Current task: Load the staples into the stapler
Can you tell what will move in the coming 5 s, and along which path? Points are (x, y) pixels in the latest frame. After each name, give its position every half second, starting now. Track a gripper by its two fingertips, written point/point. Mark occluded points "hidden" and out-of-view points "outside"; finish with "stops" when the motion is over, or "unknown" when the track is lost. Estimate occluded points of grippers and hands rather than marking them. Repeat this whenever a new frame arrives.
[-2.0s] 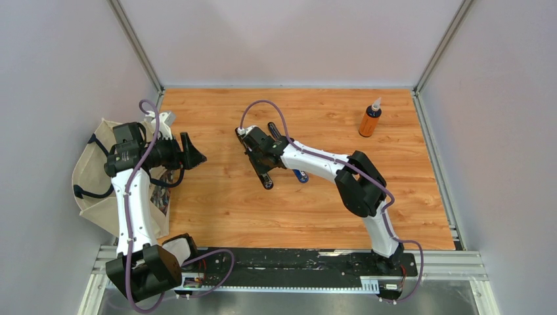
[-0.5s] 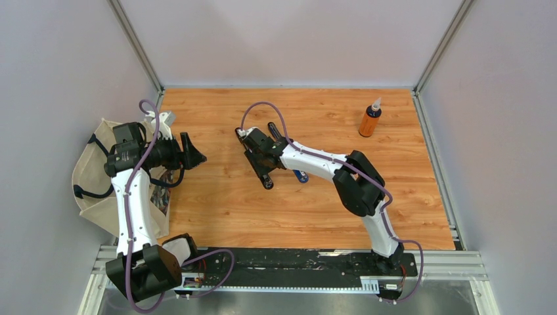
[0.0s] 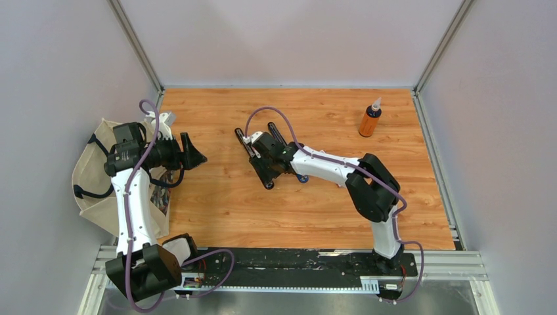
black stapler: (254, 159) (254, 160) (254, 160) (249, 162) (251, 169) (256, 177) stops
robot's left gripper: (189, 158)/(206, 158) (189, 156)/(205, 157) (190, 149)/(206, 151) (193, 143)/(210, 147) (200, 143)/(216, 149) (214, 161)/(230, 162) (219, 167)/(235, 167) (224, 163)/(239, 163) (227, 162)/(241, 161) (229, 157)/(243, 156) (241, 150)/(252, 151)
robot's right gripper: (266, 177)/(276, 168) (261, 178)/(271, 169) (260, 179)/(268, 172) (264, 179)/(267, 176) (272, 183)/(274, 181) (281, 193)/(283, 190) stops

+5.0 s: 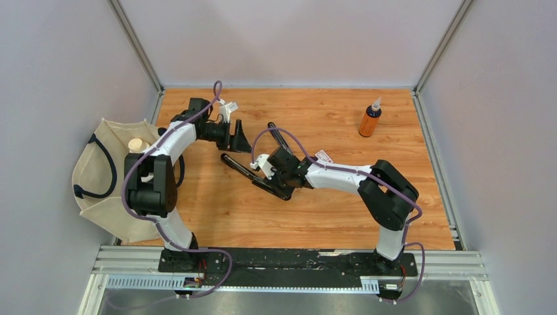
black stapler: (257, 178) (256, 177) (256, 177) (259, 177) (261, 178) (265, 180) (268, 182) stops
robot's left gripper: (243, 151)/(254, 151) (230, 145)/(243, 145) (224, 157)/(239, 154) (238, 157)/(249, 155) (247, 153)/(255, 152) (251, 151)/(256, 150) (257, 156)/(262, 154) (254, 152)/(259, 150) (244, 148)/(249, 145) (238, 149)/(243, 146) (236, 152)/(242, 150)

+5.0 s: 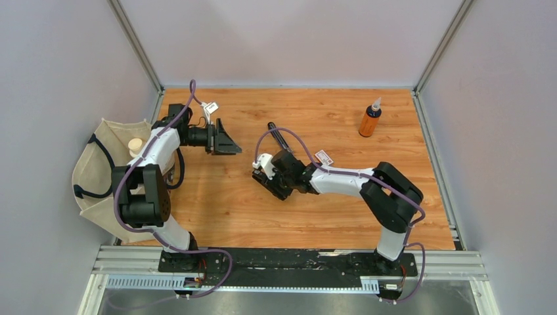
robot's left gripper: (236, 152)/(241, 150) (232, 153)/(238, 151) (236, 136)/(242, 134) (258, 113)/(266, 110) (260, 112)/(268, 108) (258, 124)/(268, 118) (255, 133)/(266, 128) (253, 131)/(265, 126) (256, 133)/(268, 128) (259, 129)/(270, 125) (262, 125)/(272, 121)
robot's right gripper: (274, 194)/(279, 187) (259, 189)/(268, 178) (285, 163)/(297, 151) (298, 168)/(307, 160) (299, 170)/(303, 167) (296, 172)/(298, 169) stops

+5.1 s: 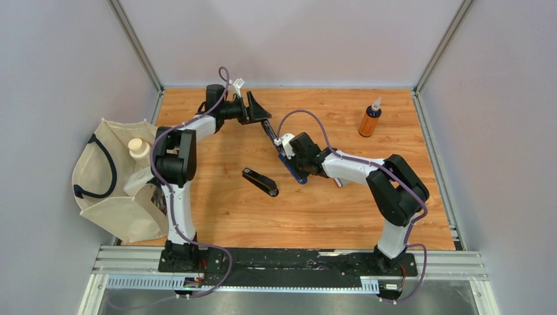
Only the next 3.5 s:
blue stapler: (285, 154) (288, 162) (291, 163) (293, 164) (285, 157) stops
robot's left gripper: (264, 120)/(273, 116) (288, 134)/(294, 130) (286, 132)/(290, 127) (265, 129)/(270, 124) (250, 135)/(256, 131) (230, 149)/(238, 149) (191, 147)/(213, 160) (171, 153)/(200, 165)
robot's right gripper: (296, 174)/(298, 171) (294, 173)/(296, 170) (295, 171)/(297, 169) (298, 169)/(300, 167) (301, 176)/(309, 169) (299, 169)/(315, 151) (342, 144)/(370, 129) (367, 145)/(400, 137)

